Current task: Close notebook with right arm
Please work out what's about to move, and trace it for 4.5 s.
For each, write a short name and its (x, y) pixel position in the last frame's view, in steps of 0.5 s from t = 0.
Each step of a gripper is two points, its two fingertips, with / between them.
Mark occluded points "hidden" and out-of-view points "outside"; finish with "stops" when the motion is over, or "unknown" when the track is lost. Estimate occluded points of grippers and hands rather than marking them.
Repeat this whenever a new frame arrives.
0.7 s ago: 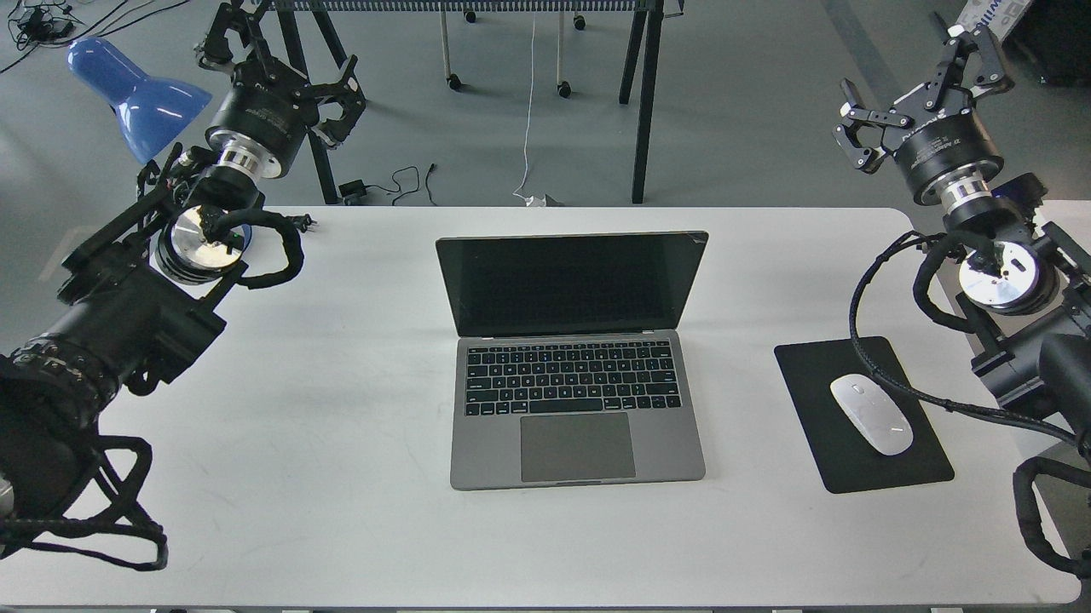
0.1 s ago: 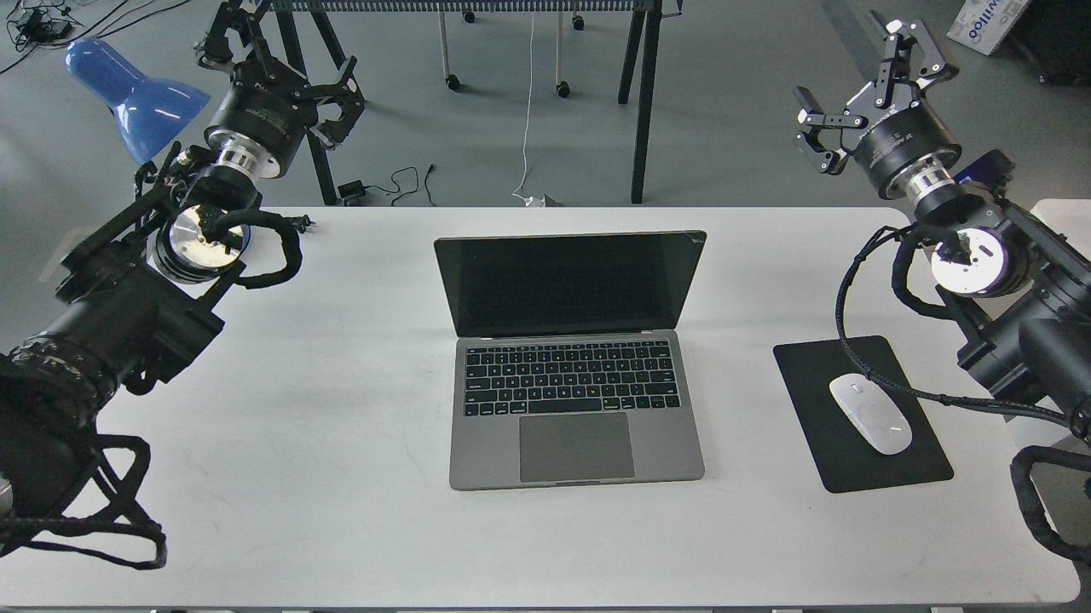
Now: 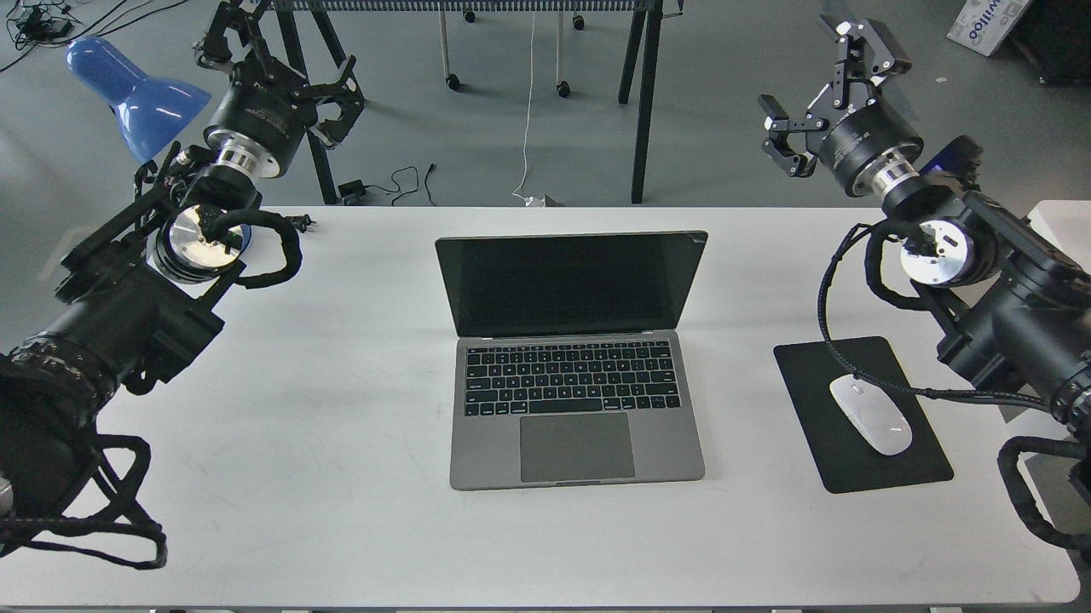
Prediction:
grey laptop: (575, 361) (575, 375) (575, 390) (576, 409) stops
robot's right gripper: (822, 18)/(766, 91) (673, 74)/(650, 146) (602, 149)/(592, 220) (591, 214)/(591, 283) (578, 295)/(588, 358) (585, 365)/(602, 422) (585, 371)/(604, 427) (587, 334)/(605, 389) (716, 50)/(691, 126) outside/(775, 58)

